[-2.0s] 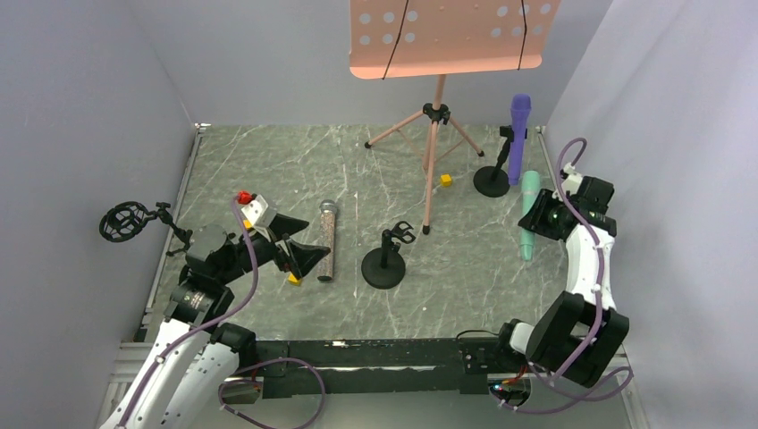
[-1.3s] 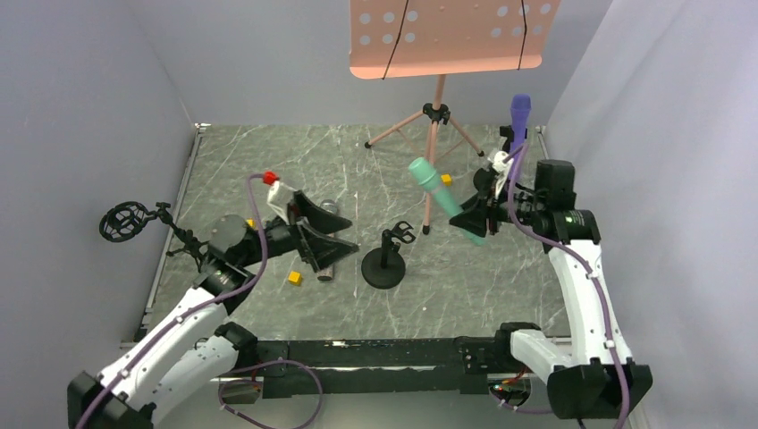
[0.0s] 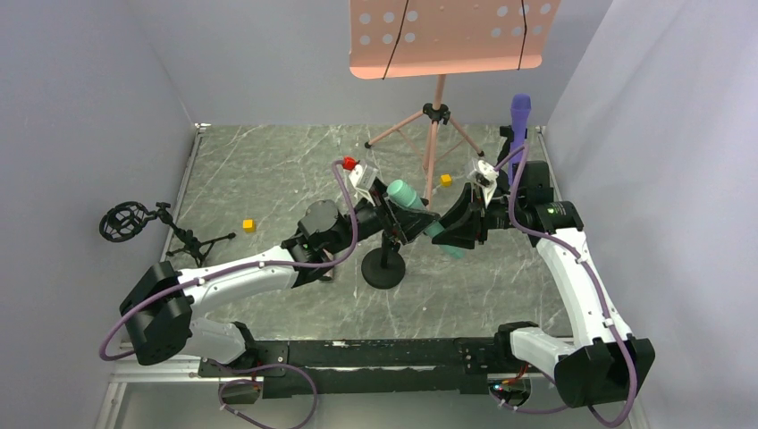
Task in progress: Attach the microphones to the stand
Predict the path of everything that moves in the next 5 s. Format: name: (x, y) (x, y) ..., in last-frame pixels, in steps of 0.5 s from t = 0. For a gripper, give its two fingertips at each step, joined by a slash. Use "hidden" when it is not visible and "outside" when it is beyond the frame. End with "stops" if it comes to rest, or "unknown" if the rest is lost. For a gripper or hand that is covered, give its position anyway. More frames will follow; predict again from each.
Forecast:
green microphone: (424, 219) (425, 219) (389, 203) (375, 196) (381, 198) (384, 200) (376, 200) (372, 200) (373, 201) (378, 203) (382, 207)
robot's left gripper: (428, 202)/(440, 215) (432, 209)/(439, 219) (401, 193)/(409, 204) (380, 182)/(390, 191) (388, 190)/(398, 199) (389, 191)/(398, 200) (382, 192)/(391, 201) (376, 188)/(385, 198) (376, 190)/(386, 200) (385, 190)/(393, 200) (391, 197)/(399, 207)
robot's right gripper: (432, 238)/(432, 227) (432, 239)/(431, 228) (447, 240)/(455, 209) (452, 240)/(463, 211) (453, 238)/(465, 210) (452, 240)/(464, 211) (437, 258)/(440, 226) (419, 225)/(419, 225) (406, 234)/(405, 231) (407, 243)/(405, 229) (407, 244)/(405, 228)

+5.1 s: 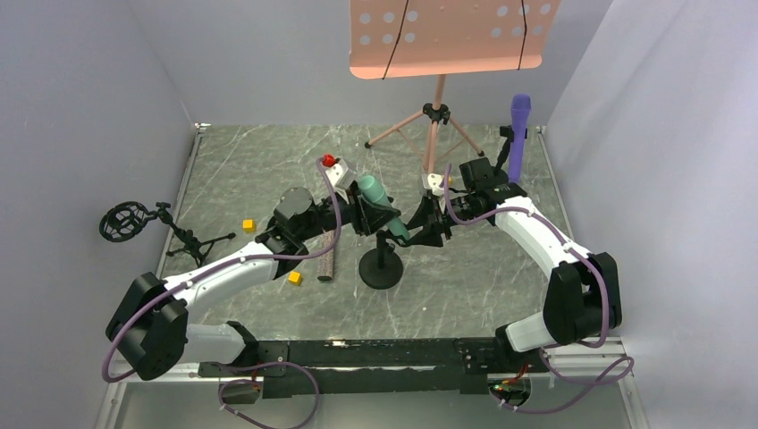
green microphone: (384, 209) (388, 214) (393, 220) (396, 222) (395, 224) (394, 225) (396, 225) (421, 217) (509, 187) (553, 179) (562, 181)
black round-base microphone stand: (384, 258) (383, 259) (381, 260) (381, 260) (384, 261) (384, 261) (385, 260) (408, 249) (489, 218) (527, 207) (529, 202)
robot's left gripper: (393, 201)/(400, 212) (394, 216)/(400, 226) (397, 221)/(402, 230) (400, 222)/(406, 232) (384, 217)/(402, 238) (352, 212)/(375, 238) (311, 250)/(336, 268) (304, 255)/(330, 269) stops
robot's right gripper: (407, 244)/(404, 228) (408, 248)/(405, 228) (414, 249)/(412, 226) (417, 251)/(415, 227) (417, 252)/(415, 228) (412, 250)/(409, 224) (397, 251)/(392, 232) (413, 238)/(413, 224) (511, 204)/(520, 196) (537, 184)/(549, 180) (536, 184)/(565, 176)

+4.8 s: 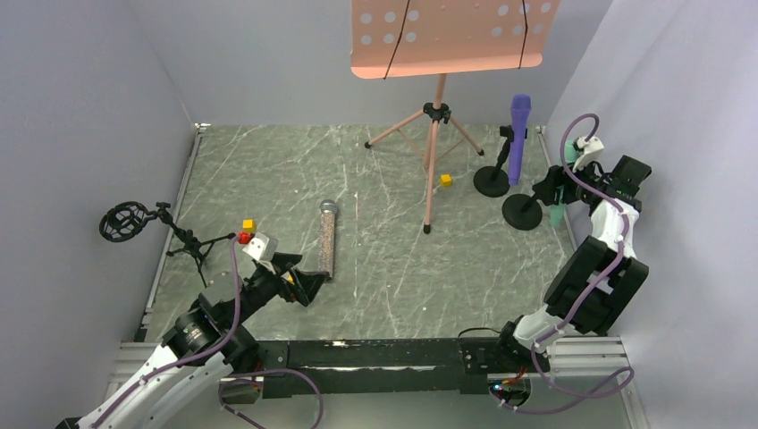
black tripod stand with ring mount: (167, 233) (167, 233) (167, 233) (167, 233) (167, 233) (167, 232) (166, 224) (198, 209) (295, 220) (385, 238) (395, 239)
robot's left gripper: (302, 256)/(328, 271) (301, 251)/(328, 266) (266, 236)/(301, 239) (216, 248)/(255, 238) (172, 244)/(206, 224) (166, 228)/(186, 216) (170, 221)/(178, 217) (187, 197)/(195, 195) (305, 202)/(309, 206) (387, 238)/(388, 243) (406, 241)/(407, 246)
robot's right gripper: (534, 186)/(559, 178) (547, 166)/(584, 153) (477, 203)/(495, 172) (448, 236)/(458, 207) (448, 235)/(459, 206) (449, 238)/(459, 208) stops

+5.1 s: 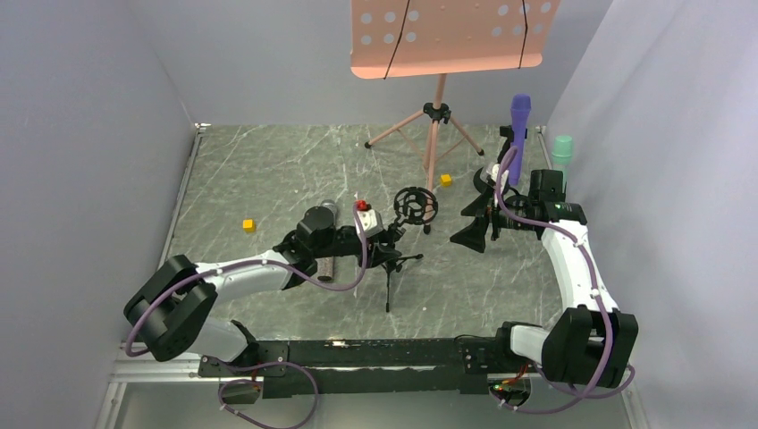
glittery microphone with silver head: (327, 239) (327, 239) (327, 239) (327, 239) (326, 238) (321, 230) (348, 207) (415, 198) (443, 196) (443, 186) (438, 164)
robot's left gripper: (399, 241)/(402, 254) (370, 224)/(384, 255) (319, 237)/(348, 245) (316, 248)/(337, 249) (320, 255)/(335, 256) (315, 245)/(327, 246) (339, 234)/(347, 242) (417, 219)/(423, 231) (434, 226)/(440, 238) (434, 223)/(441, 239) (360, 203)/(384, 233)
robot's right gripper: (451, 237)/(461, 213) (451, 237)/(462, 213) (453, 236)/(464, 212) (454, 235)/(466, 212) (454, 235)/(466, 212) (456, 235)/(468, 211) (462, 215)/(471, 181) (431, 217)/(428, 185) (432, 210)/(426, 184) (431, 204)/(428, 191) (431, 159)/(433, 144)

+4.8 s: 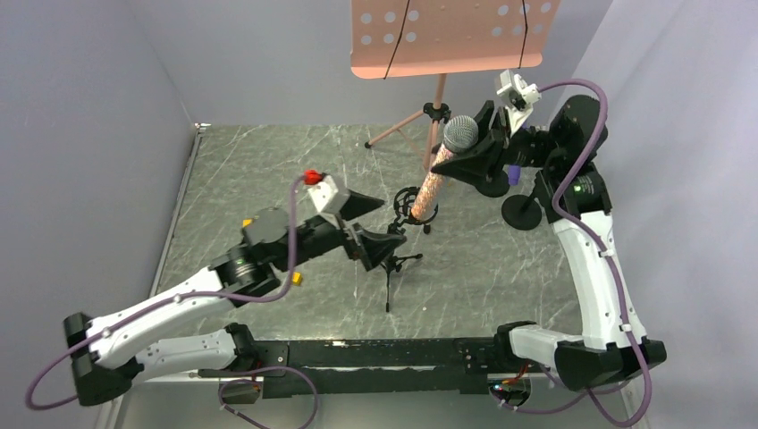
glittery microphone with silver head: (442, 166) (430, 160) (423, 160) (425, 160) (427, 167) (430, 158) (427, 168) stops
robot's left gripper: (385, 202)/(406, 235) (348, 238)/(372, 263) (347, 250)/(371, 272) (347, 252)/(371, 273) (346, 252)/(370, 273) (349, 253)/(372, 275) (353, 253)/(375, 275) (363, 252)/(385, 275) (376, 242)/(397, 267) (381, 231)/(400, 251) (390, 240)/(396, 246)
robot's right gripper: (432, 166)/(432, 149) (419, 156)/(423, 143) (410, 158)/(414, 145) (411, 153)/(416, 140) (414, 167)/(419, 152) (418, 156)/(426, 143) (414, 171)/(419, 157) (410, 170)/(416, 156) (422, 161)/(429, 153) (424, 155)/(432, 149) (415, 167)/(420, 157)

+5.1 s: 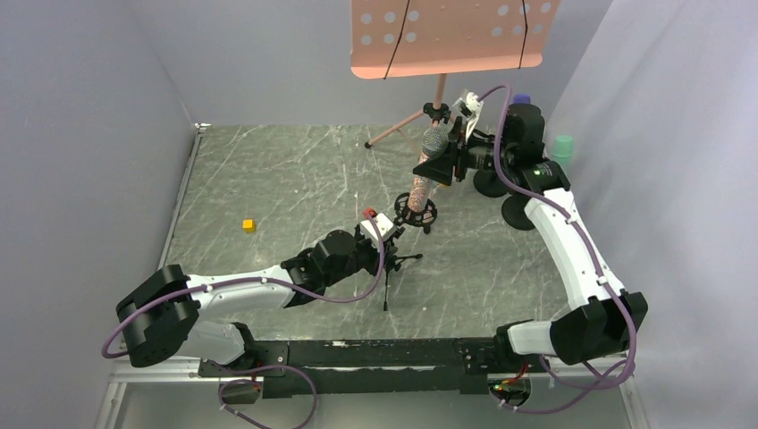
black tripod stand with ring mount: (398, 241) (398, 241) (399, 243) (400, 243) (402, 244) (403, 243) (403, 243) (403, 243) (403, 243) (391, 231) (378, 217)
glittery microphone with silver head: (426, 168) (423, 176) (420, 198) (417, 208) (422, 209) (425, 208) (424, 207) (424, 207) (424, 207) (409, 194) (394, 180)
robot's left gripper: (391, 241)/(396, 247) (392, 241)/(397, 247) (394, 243)/(399, 249) (395, 244)/(400, 250) (395, 244)/(400, 249) (396, 243)/(401, 249) (378, 240)/(402, 263) (369, 239)/(390, 263) (390, 234)/(404, 250) (396, 233)/(403, 241) (395, 231)/(395, 231)
robot's right gripper: (413, 171)/(418, 161) (411, 176)/(416, 165) (408, 195)/(414, 187) (406, 210)/(410, 199) (414, 221)/(420, 198) (433, 217)/(443, 195) (447, 235)/(457, 210) (453, 236)/(465, 210) stops

